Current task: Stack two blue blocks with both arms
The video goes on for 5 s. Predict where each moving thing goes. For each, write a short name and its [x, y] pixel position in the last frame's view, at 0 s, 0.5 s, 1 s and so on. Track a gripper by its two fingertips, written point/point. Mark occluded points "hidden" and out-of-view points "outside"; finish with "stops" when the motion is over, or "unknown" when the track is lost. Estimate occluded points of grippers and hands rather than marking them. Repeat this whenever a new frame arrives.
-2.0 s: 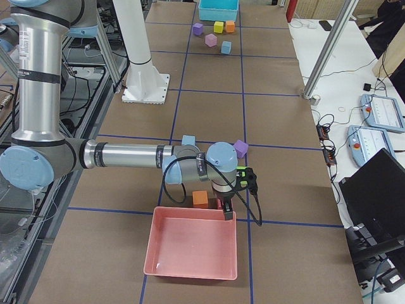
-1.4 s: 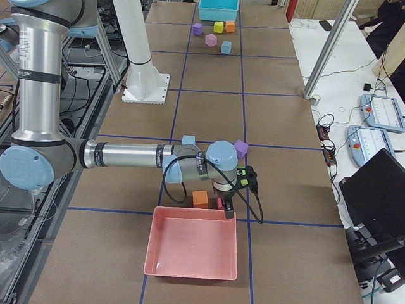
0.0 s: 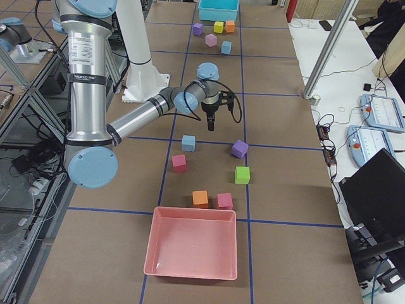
light blue block: [188, 143] [188, 143] [188, 143] [188, 143] [188, 143] [188, 143] [188, 143] [188, 142] [189, 142] [189, 141] [191, 136]
robot's right gripper: [211, 116]/[212, 131] [199, 119]/[199, 133] [192, 126]/[191, 139] [189, 131]/[188, 143] [189, 133]/[188, 146] [189, 136]/[188, 148] [190, 138]/[189, 150] [189, 137]/[188, 149] [189, 138]/[189, 148] [189, 138]/[189, 146] [193, 132]/[192, 139]

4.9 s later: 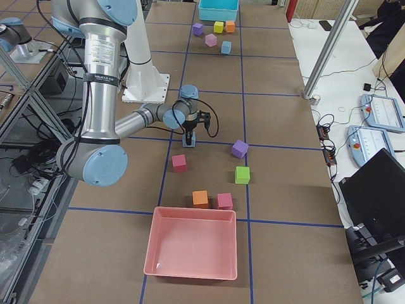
light blue block: [189, 139] [204, 119] [219, 99] [224, 91] [225, 88] stops
robot's right gripper: [191, 134]/[191, 142] [206, 114]/[205, 122] [220, 94]/[220, 101] [226, 89]/[227, 95] [225, 86]/[226, 91] [227, 86]/[228, 91] [226, 86]/[227, 92] [226, 88]/[226, 93] [227, 86]/[227, 94] [241, 84]/[242, 95] [269, 110]/[273, 124]

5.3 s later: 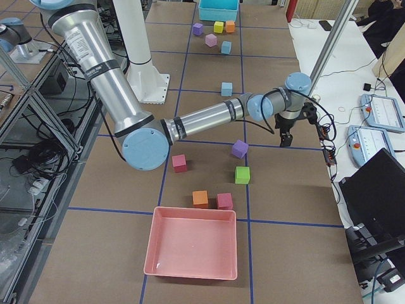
robot's left gripper: [240, 4]/[239, 8] [237, 21]/[236, 25] [235, 32]/[234, 37] [231, 40]/[230, 45] [229, 40]/[228, 46] [227, 41]/[226, 47] [225, 43]/[224, 49] [225, 45]/[223, 50] [225, 47]/[223, 52] stops
robot's right gripper: [278, 140]/[283, 158] [262, 178]/[267, 200] [249, 195]/[252, 219] [248, 193]/[250, 217] [248, 191]/[250, 215] stops

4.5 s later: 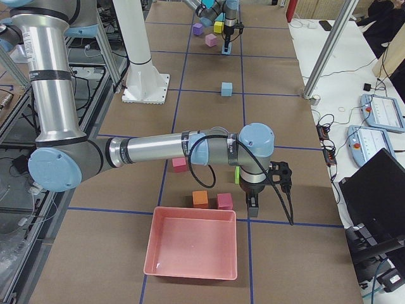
light blue block: [227, 48] [227, 49] [228, 51] [228, 56] [229, 67] [231, 75] [231, 77] [230, 78] [228, 79] stops
robot's left gripper: [225, 48]/[224, 52] [226, 48]/[225, 52] [229, 47]/[228, 51] [226, 59]/[226, 64] [227, 71]/[227, 76] [229, 75]/[229, 81] [229, 79]/[228, 84] [226, 80]/[226, 86] [225, 81]/[225, 86] [225, 80]/[224, 86] [225, 77]/[225, 85]

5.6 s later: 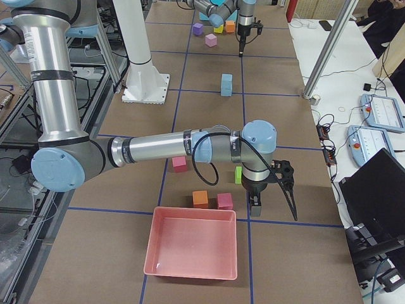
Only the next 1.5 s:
robot's left gripper: [242, 46]/[241, 52] [247, 11]/[244, 16] outside outside

